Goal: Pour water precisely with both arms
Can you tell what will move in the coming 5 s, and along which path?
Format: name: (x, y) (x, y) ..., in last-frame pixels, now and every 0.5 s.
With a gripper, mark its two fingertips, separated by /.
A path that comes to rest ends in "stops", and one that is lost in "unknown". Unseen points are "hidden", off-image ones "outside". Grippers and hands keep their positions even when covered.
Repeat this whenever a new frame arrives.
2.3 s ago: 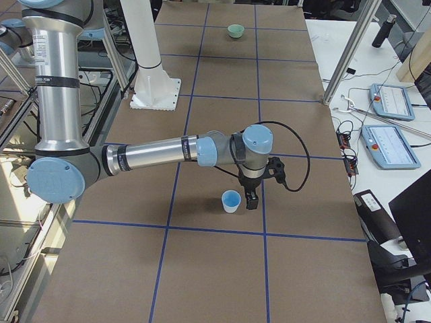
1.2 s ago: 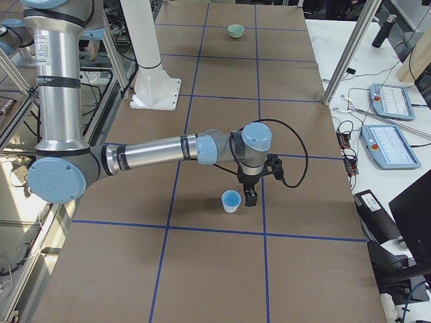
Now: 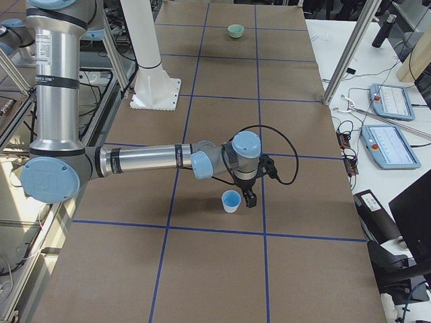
light green bowl: (236, 31) (236, 31) (236, 31) (236, 31) (237, 32) (239, 35) (238, 51) (230, 79) (230, 87) (230, 93) (232, 95)
robot's left gripper: outside/(235, 5) (238, 13)/(236, 19) (238, 21)/(237, 26) (237, 26)/(236, 31) (237, 30)/(237, 31) (240, 33)/(240, 33) (236, 50)/(236, 50) (227, 76)/(228, 76) (227, 88)/(228, 89) stops

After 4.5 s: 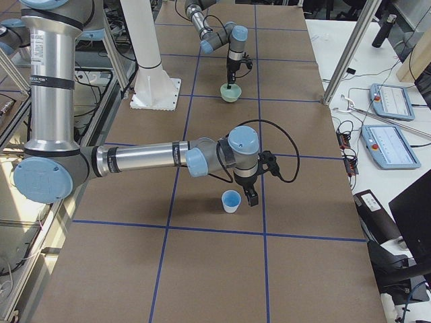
robot's left gripper: (228, 90)/(228, 90) (229, 91)/(229, 92) (231, 85)/(232, 90) (232, 71)/(235, 77) (234, 67)/(237, 73) (236, 65)/(239, 71) stops
robot's right gripper: (243, 183)/(251, 203) (243, 183)/(251, 203) (241, 184)/(250, 204) (231, 188)/(239, 208) (217, 199)/(227, 220) (210, 203)/(219, 223) (208, 201)/(219, 219) (211, 198)/(223, 214) (212, 199)/(224, 215) (211, 203)/(223, 219) (211, 203)/(223, 219)

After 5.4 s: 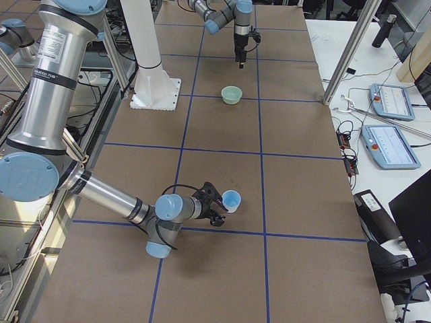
robot's right gripper: (213, 201)/(225, 217) (214, 199)/(225, 216) (217, 197)/(228, 213) (219, 197)/(231, 213) (221, 198)/(232, 213) (222, 197)/(233, 212) (222, 197)/(233, 213) (223, 197)/(235, 213) (224, 197)/(235, 212) stops

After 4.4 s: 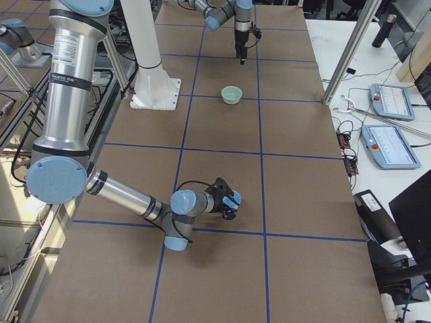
light blue cup: (231, 201) (232, 198) (237, 189) (247, 167) (250, 139) (249, 109) (234, 94) (228, 89) stops
robot's left gripper: (237, 60)/(241, 66) (237, 59)/(241, 65) (237, 58)/(241, 64) (241, 52)/(244, 58) (246, 48)/(247, 55) (249, 45)/(249, 51) stops
robot's right gripper: (224, 196)/(236, 211) (227, 197)/(236, 210) (231, 188)/(240, 199) (242, 166)/(251, 176) (248, 134)/(257, 142) (243, 104)/(251, 112) (228, 90)/(235, 96) (223, 87)/(230, 92) (224, 90)/(232, 93) (224, 91)/(233, 93) (226, 91)/(235, 92)

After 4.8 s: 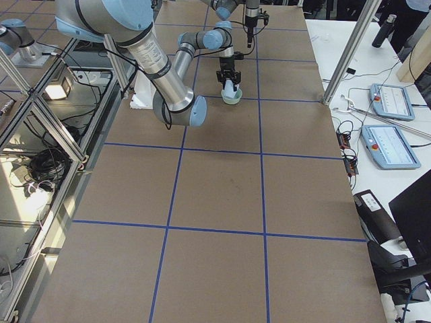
light blue cup: (230, 89) (229, 89) (229, 88) (228, 88) (228, 89) (227, 91) (226, 94) (228, 105) (234, 127) (237, 147) (236, 163)
robot's right gripper: (225, 91)/(234, 92) (225, 92)/(235, 92) (224, 93)/(234, 92) (223, 93)/(234, 91) (223, 93)/(234, 90) (224, 93)/(233, 91) (222, 93)/(230, 93) (224, 99)/(231, 103) (231, 120)/(237, 127) (233, 148)/(239, 157) (231, 163)/(237, 174)

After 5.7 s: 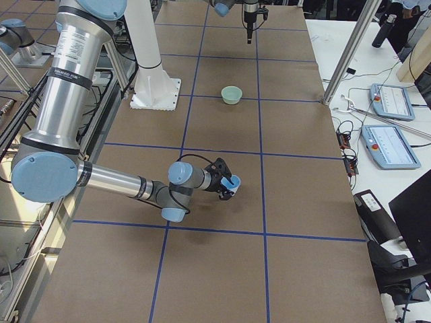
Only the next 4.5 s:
light blue cup: (230, 186) (230, 189) (230, 192) (230, 192) (228, 194) (227, 194) (227, 194) (227, 194) (227, 194) hidden
robot's right gripper: (227, 182)/(233, 193) (226, 187)/(232, 199) (226, 188)/(232, 200) (226, 189)/(232, 201) (225, 190)/(231, 203) (223, 188)/(231, 205) (217, 191)/(225, 207) (204, 195)/(213, 213) (209, 197)/(216, 216) (228, 198)/(236, 218)

